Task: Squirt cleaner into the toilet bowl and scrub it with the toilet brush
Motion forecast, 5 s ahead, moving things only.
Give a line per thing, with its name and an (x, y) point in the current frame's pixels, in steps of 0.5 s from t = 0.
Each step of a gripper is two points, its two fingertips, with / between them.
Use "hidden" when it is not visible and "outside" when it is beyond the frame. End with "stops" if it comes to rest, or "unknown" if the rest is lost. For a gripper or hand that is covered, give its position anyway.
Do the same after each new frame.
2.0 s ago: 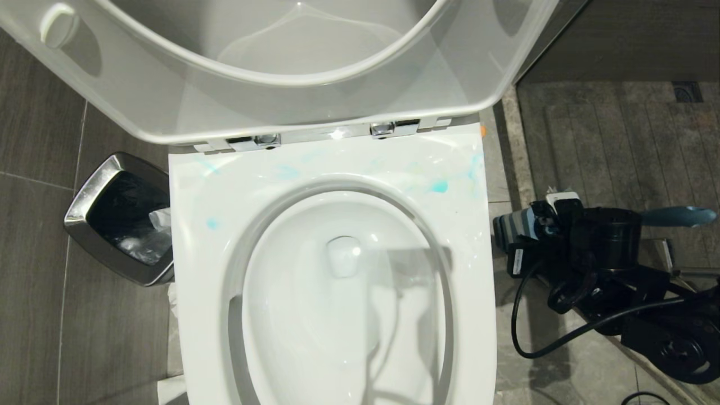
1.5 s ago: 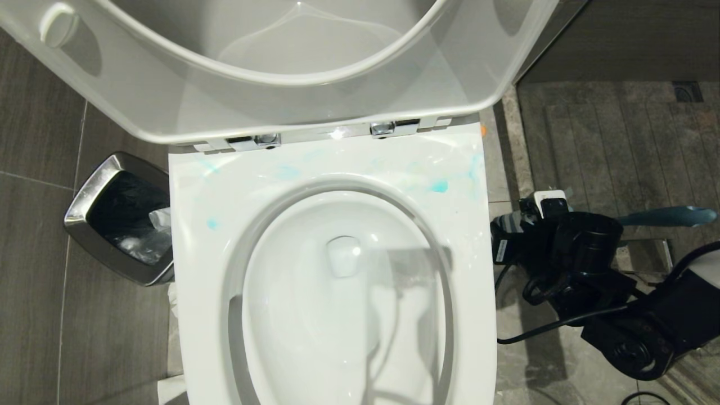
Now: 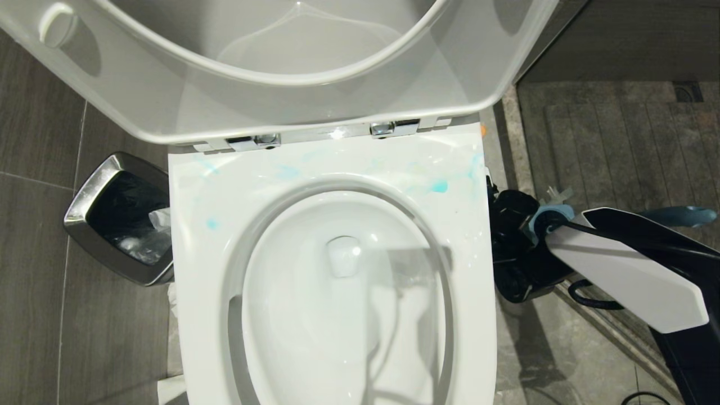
robot's right gripper: (433, 185)/(476, 175) (432, 166)/(475, 155) (429, 164)/(472, 153) (428, 162)/(472, 150) (428, 165)/(470, 153) (432, 166)/(475, 154) (430, 162)/(473, 149) (429, 160)/(472, 148) (440, 156)/(462, 149) (442, 149)/(464, 143) (457, 128)/(480, 122)

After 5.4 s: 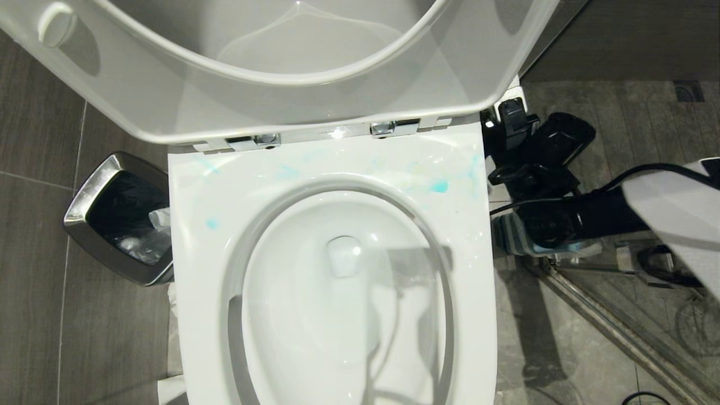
white cleaner bottle with orange cap: (472, 130) (529, 84) (588, 67) (630, 66) (648, 59) (656, 59) (658, 59) (644, 64) (611, 80) (552, 110) (484, 152)
robot's right gripper: (474, 113)/(500, 105) (515, 88)/(548, 78) (578, 68)/(619, 56) (636, 56)/(687, 44) (658, 48)/(712, 36) (675, 40)/outside (684, 34)/outside (663, 42)/(718, 28) (610, 72)/(658, 57) (528, 121)/(568, 106) (462, 158)/(489, 135)

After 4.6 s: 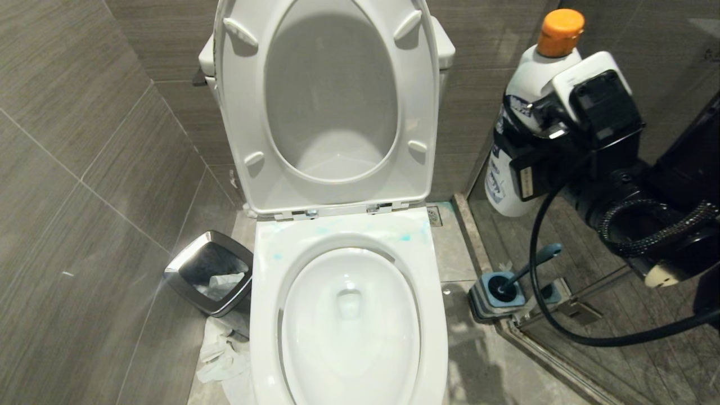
white cleaner bottle with orange cap: (533, 119) (472, 160) (452, 169) (439, 172) (441, 165) (438, 168) (437, 166) (438, 166) (439, 166) (440, 166) (448, 168)
robot's right gripper: (510, 130)/(547, 112) (460, 167)/(485, 142) (449, 180)/(462, 152) (429, 182)/(430, 155) (432, 180)/(422, 156) (424, 188)/(408, 168) (425, 186)/(407, 168) (425, 187)/(407, 169) (427, 186)/(409, 167) (427, 186)/(411, 166) (435, 184)/(430, 158)

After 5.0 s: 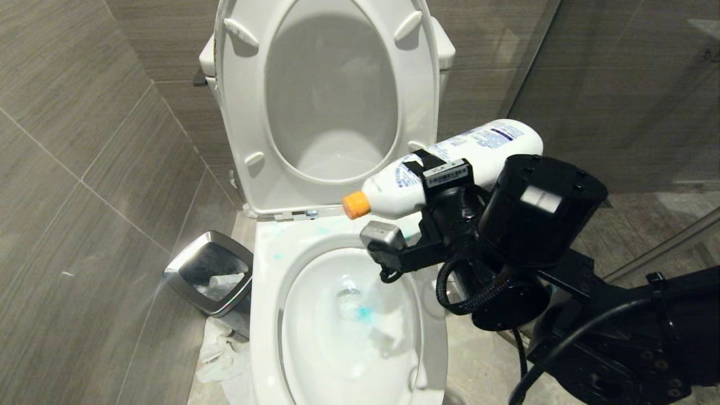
white cleaner bottle with orange cap: (448, 168) (475, 144) (532, 113) (579, 85) (587, 78) (587, 86) (575, 92) (548, 98) (538, 110) (529, 123) (518, 140)
robot's right gripper: (435, 184)/(430, 158) (464, 159)/(481, 129) (542, 127)/(573, 99) (548, 104)/(583, 78) (584, 77)/(622, 68) (575, 82)/(605, 80) (564, 90)/(593, 88) (530, 109)/(555, 106) (530, 111)/(553, 108) (521, 121)/(543, 118) (514, 138)/(534, 136)

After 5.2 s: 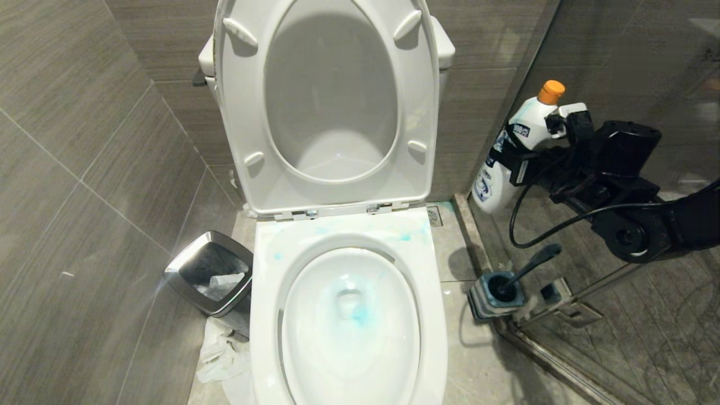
white cleaner bottle with orange cap: (514, 150) (502, 159) (496, 155) (491, 149) (482, 150) (471, 153) (460, 156) (454, 162) (451, 169) (449, 174) (447, 177)
robot's right gripper: (508, 147)/(527, 144) (496, 157)/(515, 155) (489, 152)/(507, 150) (486, 148)/(503, 146) (472, 152)/(489, 149) (456, 155)/(472, 153) (454, 150)/(470, 147) (450, 151)/(466, 148) (447, 160)/(462, 157) (446, 166)/(461, 164) (441, 168)/(462, 164)

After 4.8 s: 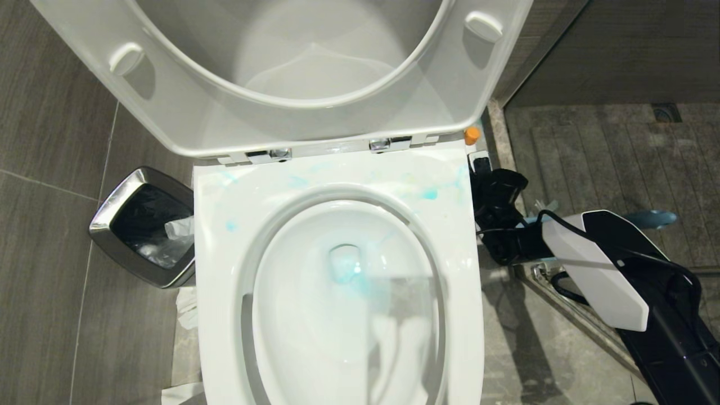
robot's right gripper: (445, 168)/(459, 165) (437, 167)/(466, 162) (430, 170)/(465, 164) (424, 187)/(462, 180) (440, 213)/(482, 204) (470, 220)/(507, 211) (538, 177)/(539, 177) (619, 138)/(620, 138) (575, 146)/(576, 146) (558, 212)/(559, 212) (632, 340)/(633, 340)

